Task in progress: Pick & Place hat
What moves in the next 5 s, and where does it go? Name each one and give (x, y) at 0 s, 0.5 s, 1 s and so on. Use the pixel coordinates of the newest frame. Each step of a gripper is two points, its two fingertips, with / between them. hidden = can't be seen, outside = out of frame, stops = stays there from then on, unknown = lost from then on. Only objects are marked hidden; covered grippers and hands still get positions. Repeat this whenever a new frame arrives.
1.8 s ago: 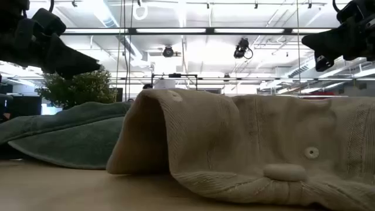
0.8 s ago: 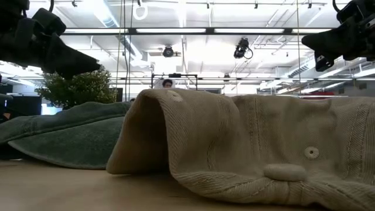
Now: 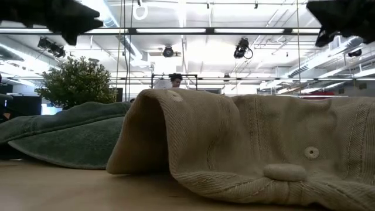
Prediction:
tan baseball cap: (258, 149) (258, 149) (258, 149) (258, 149) (258, 149) (258, 149) (258, 149) (260, 149) (262, 149) (264, 149) (267, 149)
dark green baseball cap: (67, 136) (67, 136) (67, 136) (67, 136) (67, 136) (67, 136) (67, 136) (67, 138) (90, 124) (118, 107) (146, 89)
robot's left gripper: (104, 22)/(101, 13) (121, 6)/outside (128, 31)/(126, 22) (122, 65)/(122, 59) (109, 78)/(108, 72) (117, 90)/(118, 84) (104, 88)/(107, 72) (103, 128)/(106, 116) (105, 128)/(105, 127) (126, 78)/(126, 77) (152, 64)/(152, 64)
robot's right gripper: (310, 2)/(308, 3) outside outside (240, 31)/(235, 39) (241, 47)/(236, 53) (240, 46)/(236, 52) (240, 46)/(236, 52) (240, 46)/(236, 52) (238, 44)/(234, 50) (236, 40)/(232, 47) (241, 48)/(237, 54)

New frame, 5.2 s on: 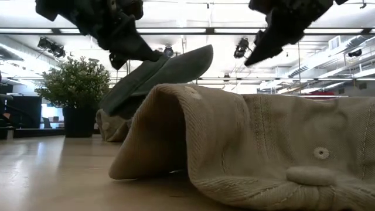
dark green baseball cap: (156, 82) (178, 59) (189, 64) (205, 85) (223, 100) hidden hidden hidden hidden hidden hidden
tan baseball cap: (138, 125) (138, 125) (138, 125) (138, 125) (138, 125) (138, 125) (138, 125) (138, 125) (138, 125) (134, 126) (131, 126)
robot's left gripper: (157, 58)/(157, 58) (175, 40)/(175, 40) (185, 53)/(185, 53) (215, 76)/(215, 76) (215, 91)/(215, 91) (207, 98)/(206, 99) (202, 85)/(201, 89) (162, 30)/(162, 29) (151, 21)/(151, 21) (146, 36)/(146, 36) (146, 38)/(146, 38)
robot's right gripper: (251, 60)/(247, 66) (272, 79)/(269, 83) (302, 79)/(295, 86) (313, 63)/(307, 69) (305, 64)/(299, 70) (302, 72)/(296, 77) (300, 71)/(295, 76) (247, 60)/(249, 61) (242, 96)/(242, 96) (229, 118)/(230, 118) (236, 114)/(236, 114)

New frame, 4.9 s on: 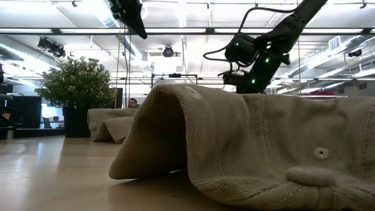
gray-green baseball cap: hidden hidden hidden hidden hidden (162, 84) (213, 72) hidden hidden hidden hidden
robot's left gripper: (146, 38)/(146, 38) (154, 61)/(156, 61) (146, 108)/(151, 111) (143, 119)/(149, 121) (147, 119)/(147, 119) (170, 70)/(170, 70) (216, 59)/(216, 59) (210, 105)/(211, 105) (206, 105)/(210, 107) (188, 45)/(193, 43) (160, 49)/(163, 48)
robot's right gripper: (233, 119)/(233, 119) (233, 68)/(233, 68) (243, 79)/(245, 80) (242, 90)/(245, 90) (243, 91)/(246, 91) (243, 91)/(246, 92) (284, 91)/(286, 92) (300, 87)/(301, 89) (294, 83)/(295, 86) (357, 71)/(352, 78) outside

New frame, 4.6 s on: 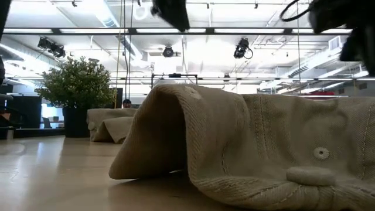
dark green baseball cap: hidden hidden hidden (331, 66) (256, 53) (216, 66) (215, 89) (219, 95) stops
robot's left gripper: (184, 32)/(188, 29) (158, 56)/(161, 55) (157, 64)/(160, 62) (154, 63)/(156, 62) (156, 62)/(158, 61) (167, 57)/(169, 55) (169, 59)/(172, 58) (172, 57)/(176, 55) stops
robot's right gripper: outside outside outside outside (228, 21)/(228, 21) (219, 69)/(219, 69) (227, 98)/(228, 98) (224, 94)/(226, 91) (235, 53)/(231, 59) (290, 37)/(263, 54) (273, 116)/(255, 110)

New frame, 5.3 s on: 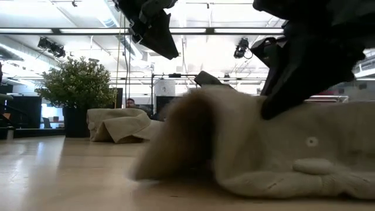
tan baseball cap: (272, 144) (287, 84) (303, 46) (310, 84) (307, 107) (306, 119) (306, 125) stops
robot's left gripper: (172, 58)/(177, 56) (172, 58)/(177, 56) (174, 57)/(178, 55) (175, 57)/(180, 55) (174, 60)/(180, 58) (170, 63)/(175, 62) (120, 70)/(118, 70) (138, 93)/(133, 95) (134, 117)/(129, 121) (140, 111)/(133, 115) (138, 121)/(137, 122)
robot's right gripper: (267, 113)/(263, 112) (277, 29)/(277, 28) (290, 30)/(290, 30) (301, 75)/(300, 75) (286, 93)/(286, 93) (291, 101)/(288, 96) (259, 51)/(259, 50) (257, 28)/(255, 33) (261, 45)/(256, 48) (260, 45)/(255, 48) (247, 33)/(244, 39)

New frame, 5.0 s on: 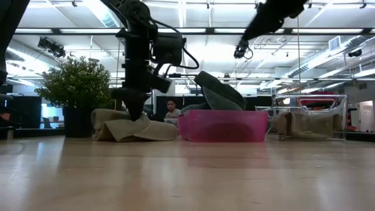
tan baseball cap: (132, 126) (141, 105) (159, 89) (168, 83) (179, 73) (200, 58) (230, 43) (290, 37) (310, 57) (304, 65) (304, 101)
robot's left gripper: (138, 121)/(137, 122) (146, 94)/(146, 94) (150, 77)/(150, 77) (170, 68)/(170, 68) (176, 66)/(176, 66) (183, 58)/(186, 56) outside (166, 25)/(170, 22) (165, 37)/(169, 36) (162, 41)/(165, 41) (162, 41)/(165, 41)
robot's right gripper: (247, 33)/(244, 39) (188, 34)/(193, 39) (166, 29)/(170, 37) (183, 66)/(187, 68) (189, 73)/(190, 73) (203, 81)/(203, 81) (224, 38)/(224, 38) (276, 35)/(276, 35) (295, 48)/(295, 48) (294, 56)/(294, 56) (292, 81)/(291, 81)

